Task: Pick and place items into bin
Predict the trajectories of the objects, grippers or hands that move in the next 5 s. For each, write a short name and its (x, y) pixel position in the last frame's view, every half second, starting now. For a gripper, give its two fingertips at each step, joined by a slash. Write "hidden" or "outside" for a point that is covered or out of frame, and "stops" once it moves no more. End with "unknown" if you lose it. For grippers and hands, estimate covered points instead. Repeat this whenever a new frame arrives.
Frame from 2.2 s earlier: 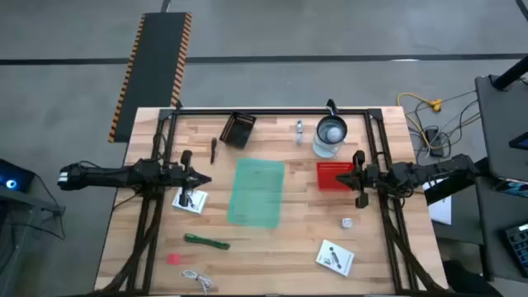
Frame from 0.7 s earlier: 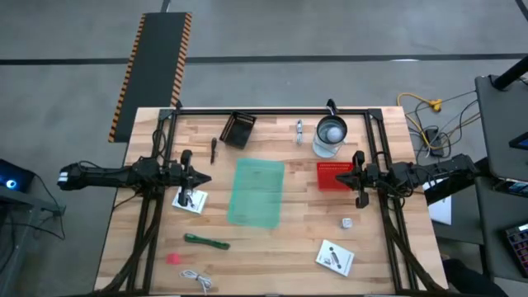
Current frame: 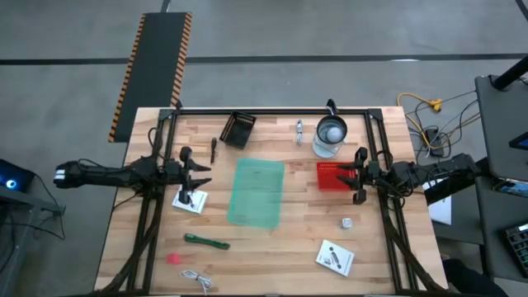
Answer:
robot's left gripper: (215, 172)/(214, 181) (218, 168)/(217, 179) (221, 166)/(221, 178) stops
robot's right gripper: (334, 176)/(334, 167) (334, 178)/(334, 167) (334, 179)/(334, 168) (335, 196)/(332, 184) (320, 204)/(317, 193) (317, 205)/(316, 195) (322, 206)/(324, 196) (340, 226)/(342, 217) (341, 233)/(342, 218) (345, 231)/(345, 217) (346, 229)/(345, 216)

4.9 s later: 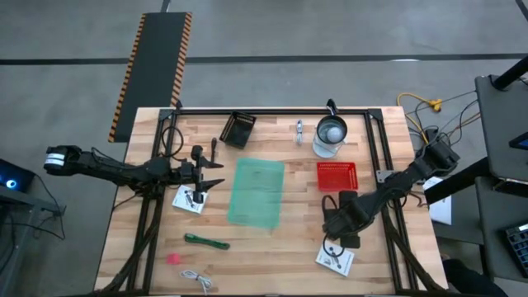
robot's right gripper: (345, 229)/(345, 216) (346, 228)/(346, 215) (347, 228)/(346, 215) (347, 227)/(346, 216) (347, 225)/(347, 218) (346, 226)/(346, 219) (340, 228)/(340, 220) (332, 217)/(331, 210) (330, 204)/(330, 197) (328, 189)/(328, 182) (334, 180)/(335, 173)

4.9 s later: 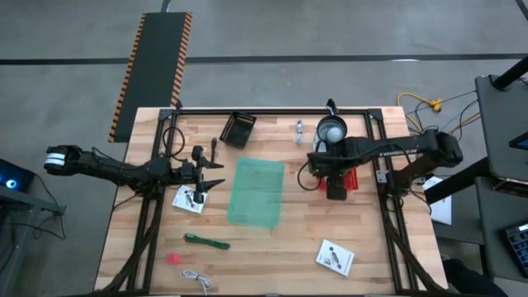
robot's right gripper: (332, 182)/(332, 175) (342, 181)/(342, 174) (349, 184)/(348, 177) (344, 185)/(343, 178) (348, 186)/(347, 180) (348, 187)/(346, 179) (347, 187)/(346, 179) (344, 183)/(344, 176) (337, 189)/(338, 184) (332, 201)/(332, 197) (334, 216)/(335, 213)

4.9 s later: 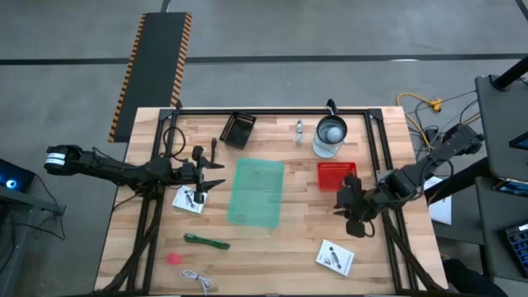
robot's right gripper: (334, 214)/(334, 211) (332, 230)/(332, 227) (329, 244)/(329, 240) (329, 253)/(331, 249) (332, 263)/(336, 254) (329, 273)/(333, 264) (326, 279)/(329, 271) (323, 275)/(326, 267) (323, 271)/(326, 264) (323, 269)/(326, 263) (327, 272)/(329, 266)

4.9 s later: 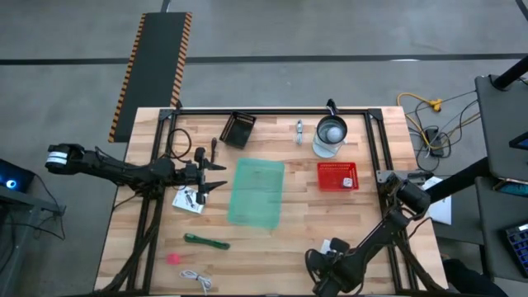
flat white product box: (335, 257) (336, 259) (336, 260) (336, 260) (331, 257) (318, 251) (305, 247) (293, 243) (282, 240) (277, 233) (273, 225)
robot's left gripper: (227, 169)/(228, 181) (227, 169)/(228, 181) (227, 169)/(228, 181) (227, 169)/(228, 181) (227, 169)/(228, 181) (227, 169)/(228, 181) (227, 169)/(228, 180) (227, 169)/(228, 180) (227, 170)/(227, 182) (228, 179)/(226, 191) (229, 199)/(223, 210)
robot's right gripper: (326, 271)/(328, 265) (327, 271)/(329, 267) (328, 270)/(328, 269) (327, 270)/(327, 270) (322, 267)/(322, 267) (309, 259)/(309, 259) (296, 260)/(296, 260) (284, 250)/(284, 250) (280, 250)/(280, 250) (283, 248)/(283, 248) (275, 238)/(275, 238)

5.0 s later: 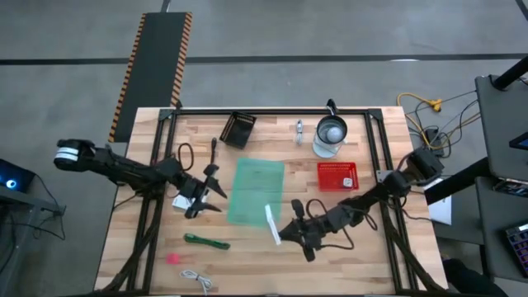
flat white product box: (273, 225) (273, 228) (272, 231) (272, 232) (272, 232) (273, 231) (272, 231) (269, 231) (263, 229) (259, 212) (258, 201)
robot's left gripper: (229, 199)/(223, 210) (251, 204)/(241, 219) (271, 209)/(258, 223) (273, 218)/(259, 231) (274, 218)/(263, 229) (273, 219)/(265, 226) (275, 217)/(268, 224) (270, 223)/(269, 224) (262, 224)/(261, 225) (256, 208)/(255, 209) (254, 198)/(253, 199)
robot's right gripper: (275, 238)/(275, 238) (276, 242)/(276, 242) (276, 241)/(276, 241) (275, 240)/(275, 240) (275, 240)/(275, 240) (275, 240)/(275, 240) (275, 238)/(275, 238) (274, 237)/(274, 237) (274, 238)/(272, 230) (275, 238)/(272, 229) (276, 233)/(273, 225)

